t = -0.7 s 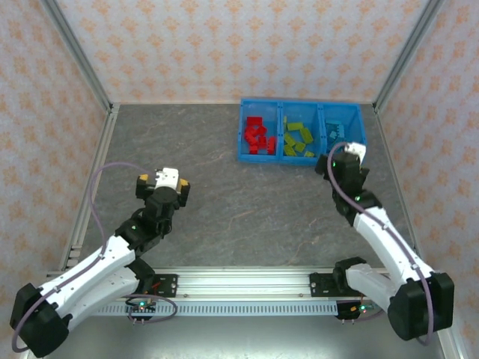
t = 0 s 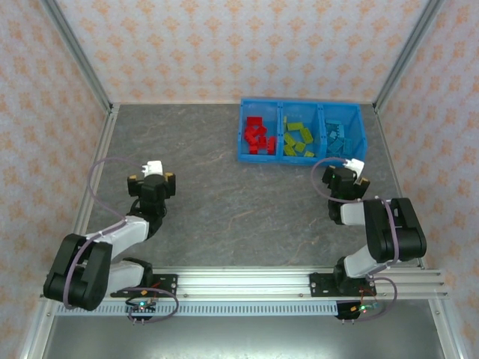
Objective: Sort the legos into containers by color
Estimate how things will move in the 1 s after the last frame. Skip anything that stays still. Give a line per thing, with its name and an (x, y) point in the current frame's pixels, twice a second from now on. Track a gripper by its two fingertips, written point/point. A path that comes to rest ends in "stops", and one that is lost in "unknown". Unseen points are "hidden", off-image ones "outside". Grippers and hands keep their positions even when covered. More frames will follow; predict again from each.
robot's left gripper: (137, 177)/(165, 175) (143, 170)/(169, 168) (144, 169)/(170, 167)

